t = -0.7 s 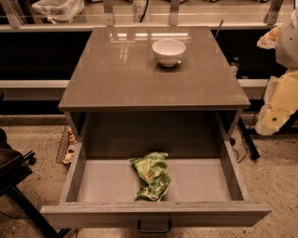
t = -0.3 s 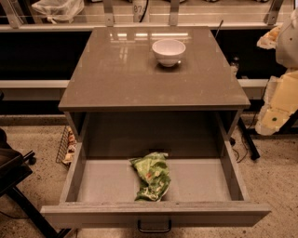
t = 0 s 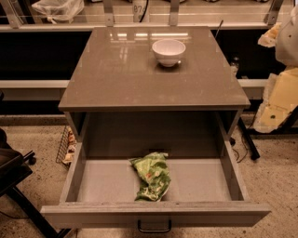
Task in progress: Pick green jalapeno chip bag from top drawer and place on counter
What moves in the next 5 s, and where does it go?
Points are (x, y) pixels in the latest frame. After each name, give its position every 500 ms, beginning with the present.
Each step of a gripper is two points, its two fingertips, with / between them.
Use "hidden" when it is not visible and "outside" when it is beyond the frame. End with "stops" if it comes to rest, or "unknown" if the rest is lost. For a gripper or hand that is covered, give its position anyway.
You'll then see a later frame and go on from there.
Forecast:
green jalapeno chip bag: (152, 177) (152, 177) (152, 177) (152, 177) (152, 177) (152, 177) (152, 177) (152, 177) (148, 179) (143, 182) (142, 183)
robot gripper: (262, 129)/(261, 43) (228, 132)/(244, 60) (201, 139)/(230, 76) (178, 147)/(216, 93) (165, 153)/(206, 103) (149, 171)/(188, 125) (135, 179)/(174, 138) (123, 181)/(161, 146) (125, 184)/(150, 160) (130, 186)/(140, 174) (130, 186)/(136, 180)

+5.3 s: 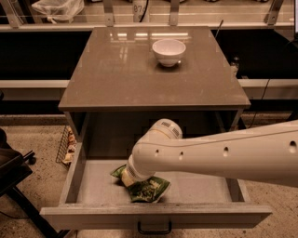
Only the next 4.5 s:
green jalapeno chip bag: (142, 182) (145, 165) (152, 133) (139, 100) (126, 67) (117, 45) (115, 45) (120, 47) (120, 53) (117, 53)
robot gripper: (129, 185)/(134, 179) (131, 165)/(136, 158) (133, 132)/(139, 126) (119, 99)/(125, 93) (106, 66)/(112, 59) (96, 43)/(102, 37) (96, 43)/(102, 37) (103, 44)/(108, 39) (105, 48)/(110, 43) (101, 49)/(107, 44)

